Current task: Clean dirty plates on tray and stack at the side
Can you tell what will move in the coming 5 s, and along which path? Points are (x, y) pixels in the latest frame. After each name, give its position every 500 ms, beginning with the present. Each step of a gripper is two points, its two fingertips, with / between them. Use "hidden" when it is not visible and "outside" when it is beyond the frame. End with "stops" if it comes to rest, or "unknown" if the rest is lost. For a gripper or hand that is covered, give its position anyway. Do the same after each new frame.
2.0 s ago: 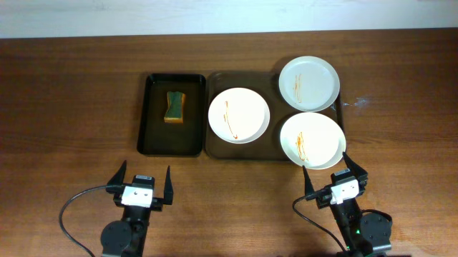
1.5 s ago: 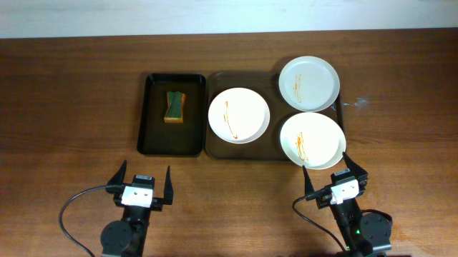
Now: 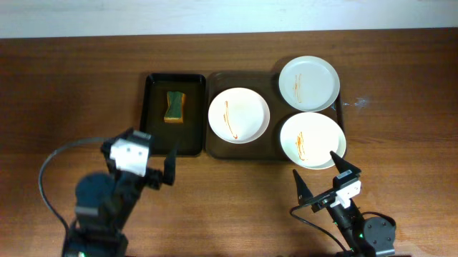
green and yellow sponge: (175, 107) (175, 107) (175, 107) (175, 107) (175, 107) (175, 107) (175, 107) (175, 107) (179, 107) (199, 109) (220, 112)
robot's left gripper: (133, 129)/(175, 141) (155, 114)/(191, 125) (160, 108)/(194, 112) (129, 89)/(163, 85) (141, 103)/(170, 99) (171, 111)/(183, 111) (166, 98)/(184, 98) (170, 108)/(181, 108) (178, 111)/(178, 111) (213, 97)/(213, 97) (228, 117)/(228, 117)
robot's right gripper: (295, 171)/(329, 153) (283, 133)/(313, 118) (265, 111)/(285, 110) (257, 116)/(273, 114) (265, 114)/(268, 114) (265, 114)/(265, 114) (265, 114)/(265, 114) (265, 114)/(265, 114) (262, 117)/(263, 117) (264, 122)/(264, 122) (265, 122)/(265, 122)

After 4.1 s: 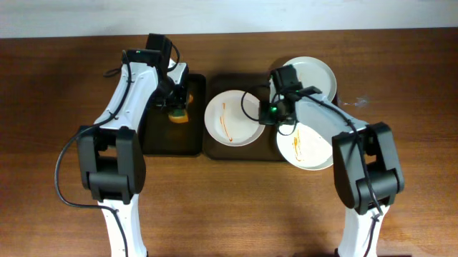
green and yellow sponge: (180, 107) (204, 110) (221, 112) (227, 114) (233, 115) (235, 115) (234, 115) (234, 116) (237, 120) (230, 112) (240, 116)
robot's left gripper: (183, 108)/(183, 108) (219, 95)/(219, 95) (232, 124)/(232, 124) (225, 112)/(225, 112) (245, 134)/(245, 134) (225, 125)/(225, 125) (246, 124)/(246, 124) (214, 124)/(214, 124) (240, 121)/(240, 121) (235, 112)/(235, 112) (221, 117)/(221, 117)

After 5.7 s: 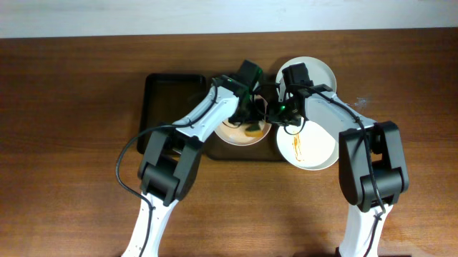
green and yellow sponge: (253, 122) (216, 116) (184, 95) (169, 81) (175, 81) (181, 81) (186, 80) (192, 79) (195, 78) stops
pinkish white plate: (242, 120) (240, 120) (246, 126) (254, 109) (300, 109) (346, 109) (382, 110) (379, 117) (377, 121) stops
cream white plate: (309, 141) (309, 141) (309, 141) (309, 141) (309, 141) (309, 141) (309, 141) (309, 141) (309, 140) (299, 136) (277, 128)
robot's left gripper: (256, 124)/(256, 124) (216, 117)/(216, 117) (185, 92)/(185, 92) (172, 78)/(172, 78) (169, 76)/(169, 76) (170, 78)/(170, 78) (188, 76)/(188, 76) (191, 74)/(191, 74) (198, 72)/(198, 72) stops
robot's right gripper: (269, 120)/(269, 120) (268, 124)/(268, 124) (276, 126)/(276, 126) (283, 98)/(283, 98) (283, 85)/(284, 85) (329, 95)/(330, 96) (413, 132)/(413, 133) (377, 128)/(386, 135) (332, 153)/(338, 155) (317, 153)/(318, 153) (271, 142)/(271, 142)

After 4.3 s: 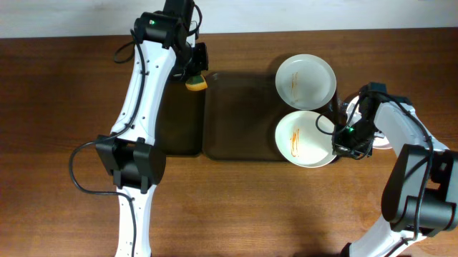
green and yellow sponge: (195, 77) (197, 78) (199, 78) (209, 84) (230, 98) (233, 114) (236, 129) (243, 132) (241, 124) (243, 118) (227, 106)
cream white plate: (308, 138) (286, 131) (264, 124) (250, 119) (248, 120) stops
robot's left gripper: (198, 72)/(198, 72) (198, 73)/(198, 73) (201, 72)/(201, 72) (215, 81)/(215, 81) (233, 95)/(233, 95) (237, 115)/(237, 115) (249, 124)/(249, 124) (237, 139)/(237, 139) (259, 124)/(259, 124) (237, 138)/(237, 138) (234, 112)/(234, 112)
robot's right gripper: (334, 154)/(336, 154) (272, 144)/(273, 144) (272, 132)/(282, 134) (275, 122)/(288, 121) (277, 122)/(277, 122) (276, 126)/(276, 126) stops

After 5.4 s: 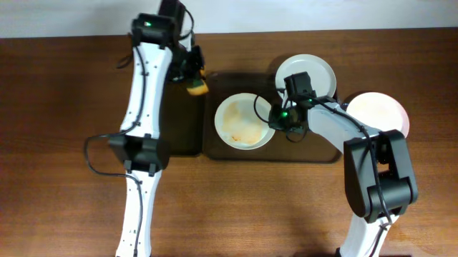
green and yellow sponge: (196, 82) (184, 78) (183, 77) (188, 81) (199, 90) (207, 94) (214, 96) (226, 111) (234, 115) (237, 110) (252, 115)
cream white plate: (245, 121) (251, 128) (271, 104) (276, 91) (267, 104) (255, 114) (245, 121) (243, 117) stops
robot's left gripper: (202, 79)/(202, 79) (188, 74)/(188, 74) (187, 72)/(187, 72) (187, 72)/(187, 72) (218, 93)/(218, 93) (216, 94)/(216, 94) (216, 93)/(216, 93) (233, 115)/(233, 115) (227, 127)/(227, 127) (227, 122)/(227, 122) (251, 114)/(251, 114)
robot's right gripper: (272, 124)/(275, 124) (282, 128)/(282, 128) (293, 106)/(293, 106) (298, 93)/(298, 93) (291, 118)/(291, 118) (267, 125)/(282, 127) (271, 121)/(271, 121) (272, 125)/(272, 125) stops

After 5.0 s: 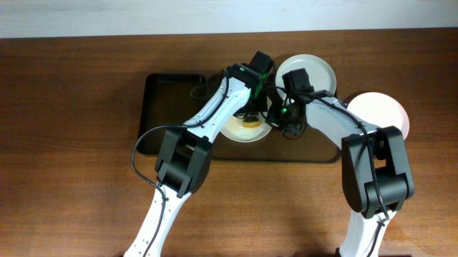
green and yellow sponge: (252, 115) (245, 122) (232, 111) (236, 122) (209, 97) (174, 82) (179, 82) (180, 83) (182, 82) (184, 82) (187, 82)
cream white plate: (244, 114) (244, 114) (246, 114) (245, 114) (248, 115) (268, 108) (308, 97) (387, 107) (387, 114) (374, 117) (374, 117)
robot's left gripper: (251, 114)/(251, 114) (242, 123)/(242, 123) (225, 112)/(225, 112) (243, 126)/(243, 126) (217, 90)/(217, 90) (179, 80)/(179, 80) (181, 80)/(181, 80) (184, 80)/(184, 80) (184, 80)/(184, 80) (190, 79)/(190, 79) (190, 79)/(190, 79)
robot's right gripper: (272, 125)/(272, 125) (272, 125)/(272, 125) (273, 124)/(274, 124) (273, 124)/(274, 124) (274, 127)/(274, 128) (298, 105)/(299, 105) (293, 92)/(293, 92) (430, 119)/(430, 120) (396, 122)/(410, 135) (327, 94)/(336, 97) (320, 105)/(327, 107)

